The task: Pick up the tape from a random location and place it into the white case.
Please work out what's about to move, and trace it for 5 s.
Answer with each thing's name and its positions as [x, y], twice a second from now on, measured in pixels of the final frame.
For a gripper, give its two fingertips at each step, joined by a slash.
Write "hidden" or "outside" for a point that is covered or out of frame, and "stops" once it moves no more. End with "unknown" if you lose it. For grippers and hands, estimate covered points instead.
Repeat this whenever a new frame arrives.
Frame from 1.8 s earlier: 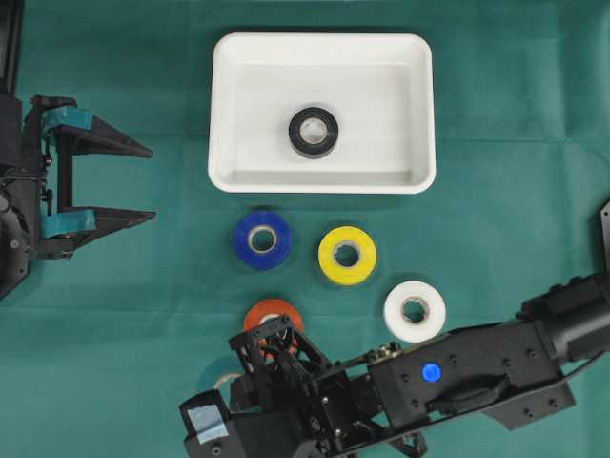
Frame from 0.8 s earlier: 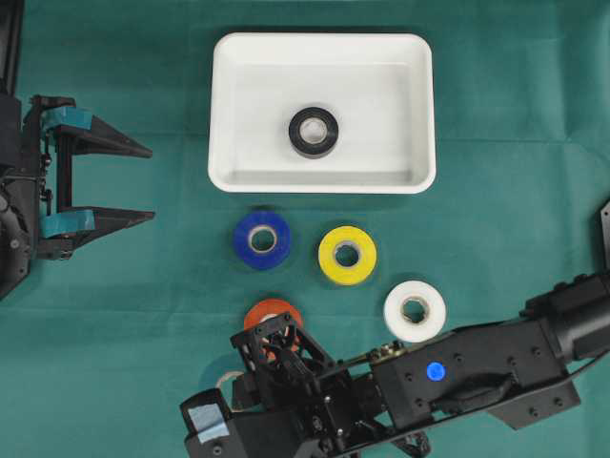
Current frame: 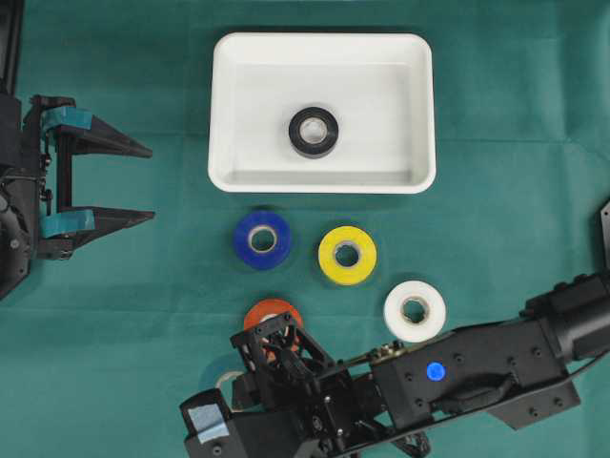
teal tape roll: [234, 387] [231, 384] hidden [241, 88] [248, 82] [290, 76] [342, 77] [378, 81] stops
robot's right gripper: [251, 436]/[242, 407] [245, 421]/[237, 392] [219, 289]/[217, 262] [222, 154]/[226, 129] [227, 103]/[234, 79] [273, 105]/[280, 82] [339, 101]/[346, 79] [364, 107]/[371, 85] stops

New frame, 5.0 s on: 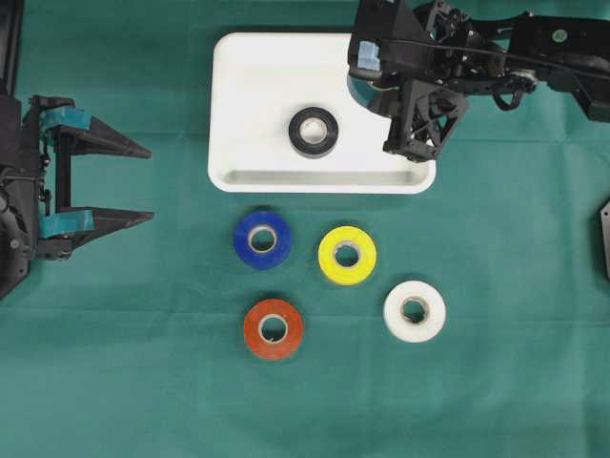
teal tape roll: [378, 82] [378, 113] [377, 129] [377, 131] stops
robot's right gripper: [364, 108]/[372, 86] [367, 138]/[373, 118] [366, 152]/[372, 133] [366, 152]/[372, 133] [360, 169]/[377, 117] [361, 158]/[379, 105] [368, 138]/[387, 81] [356, 192]/[368, 132] [355, 243]/[361, 179] [401, 231]/[406, 162] [487, 226]/[487, 156]

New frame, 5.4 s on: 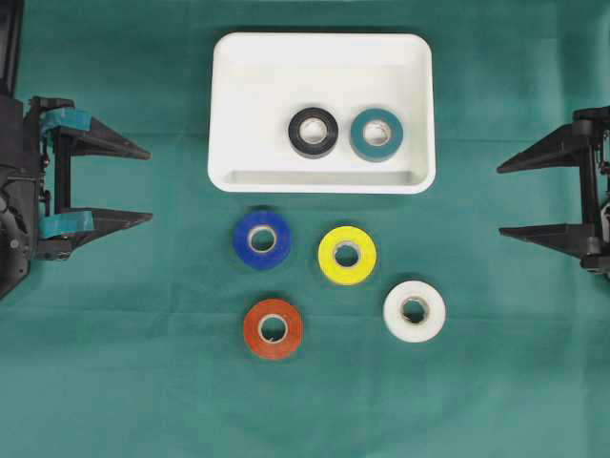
robot's left gripper: [148, 155]/[149, 221] [149, 161]/[149, 228] [147, 239]/[126, 308] [147, 259]/[121, 328] [203, 277]/[179, 346] [275, 300]/[252, 371] [278, 309]/[258, 377] [274, 311]/[256, 378] [274, 311]/[256, 378] [274, 311]/[256, 378] [281, 315]/[264, 380]

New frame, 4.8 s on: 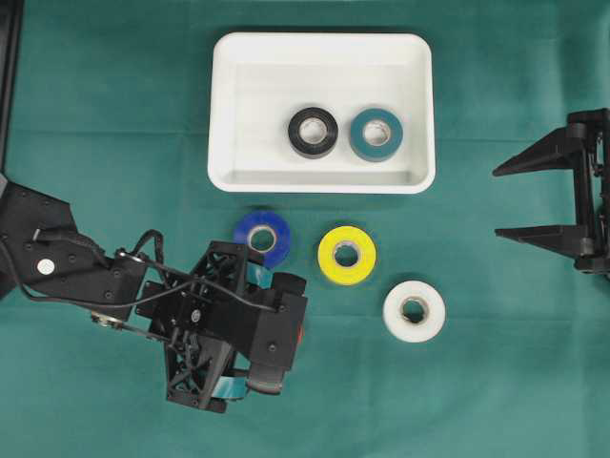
red tape roll: [273, 328] [273, 328] [273, 328] [273, 328] [273, 327] [272, 324] [273, 319] [275, 312] [277, 305] [276, 258] [275, 201]
robot's left gripper: [276, 312]/[259, 379] [280, 319]/[264, 381] [274, 324]/[259, 382] [279, 328]/[264, 383] [273, 344]/[269, 359] [273, 343]/[270, 358] [274, 339]/[270, 356] [278, 320]/[274, 339] [277, 319]/[272, 338] [276, 319]/[272, 338] [283, 284]/[281, 303]

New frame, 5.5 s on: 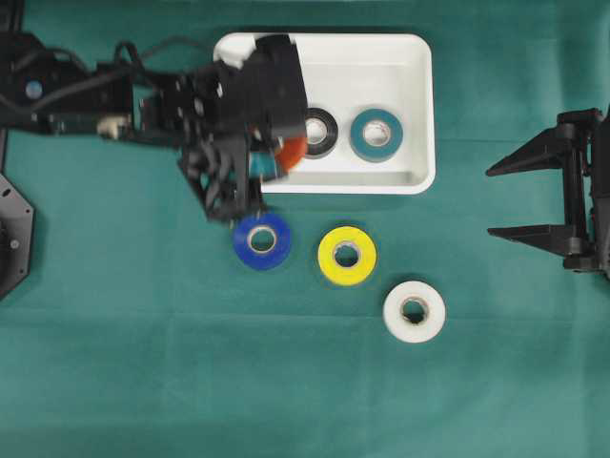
red tape roll: [274, 142] [247, 66] [241, 62] [241, 62] [241, 63] [242, 68] [246, 80] [254, 92] [260, 103] stops
robot's left gripper: [282, 156]/[285, 173] [257, 78]/[264, 94] [252, 75]/[259, 89] [252, 75]/[259, 90] [252, 75]/[259, 90] [249, 77]/[255, 91] [262, 93]/[268, 106] [261, 93]/[267, 105] [252, 74]/[276, 123] [249, 77]/[273, 124] [240, 57]/[265, 108]

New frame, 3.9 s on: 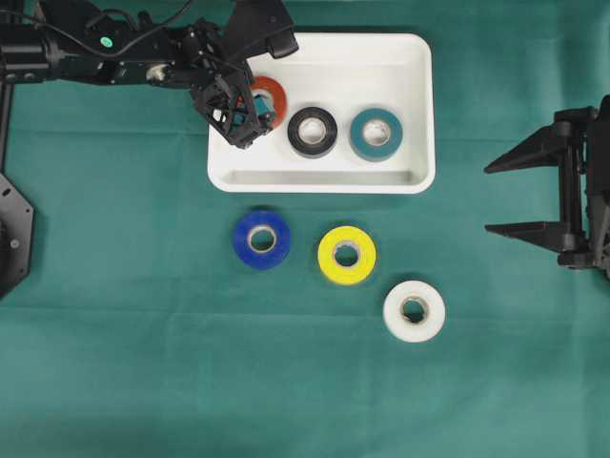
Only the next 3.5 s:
robot's left gripper: [253, 77]/[275, 119] [251, 76]/[274, 124] [240, 58]/[265, 109] [249, 89]/[269, 143] [270, 178]/[274, 239] [260, 175]/[264, 238] [228, 160]/[230, 228] [188, 149]/[189, 220]
robot's right gripper: [488, 232]/[489, 169] [488, 231]/[489, 169] [488, 231]/[489, 169] [488, 231]/[489, 169] [488, 231]/[489, 169] [489, 231]/[490, 169] [492, 229]/[493, 166] [499, 225]/[499, 161]

